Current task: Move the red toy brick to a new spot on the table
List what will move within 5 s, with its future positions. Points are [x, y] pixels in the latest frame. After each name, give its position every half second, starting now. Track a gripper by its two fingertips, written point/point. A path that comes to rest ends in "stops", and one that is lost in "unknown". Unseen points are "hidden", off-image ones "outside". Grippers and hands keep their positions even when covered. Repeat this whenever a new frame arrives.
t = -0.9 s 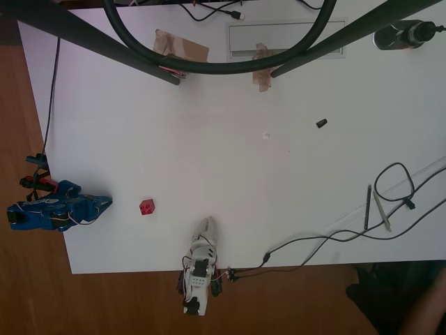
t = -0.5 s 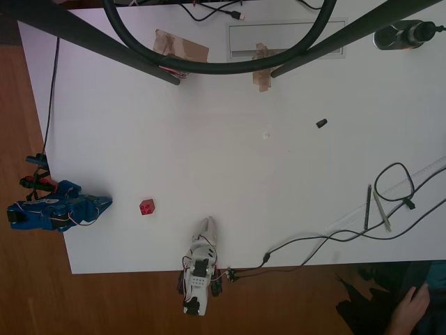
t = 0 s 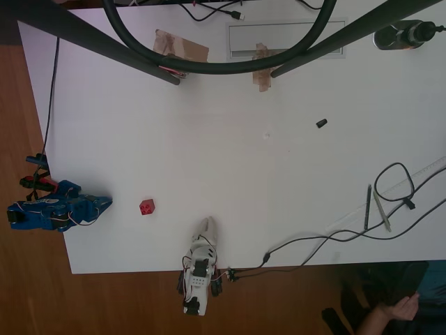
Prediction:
red toy brick: [147, 207] [147, 207] [147, 207] [147, 207] [147, 207] [147, 207] [147, 207] [147, 207] [158, 201] [173, 193] [185, 189]
gripper: [114, 200]/[114, 200] [114, 200]/[114, 200] [114, 200]/[114, 200] [116, 205]/[117, 201] [131, 213]/[134, 200] [145, 222]/[147, 205] [146, 216]/[148, 200] [148, 213]/[149, 206] [156, 211]/[156, 204] [178, 203]/[179, 196] [191, 194]/[192, 188]

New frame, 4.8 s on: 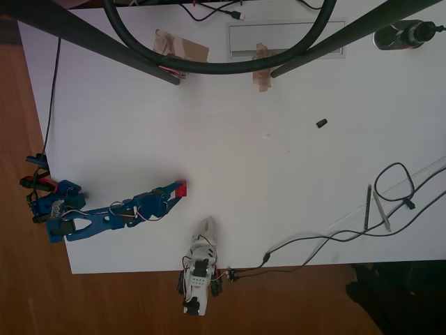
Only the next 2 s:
red toy brick: [181, 188] [190, 190] [196, 191] stops
gripper: [186, 196]/[186, 189] [199, 195]/[200, 189] [201, 202]/[203, 193] [195, 216]/[198, 204] [132, 214]/[134, 209]

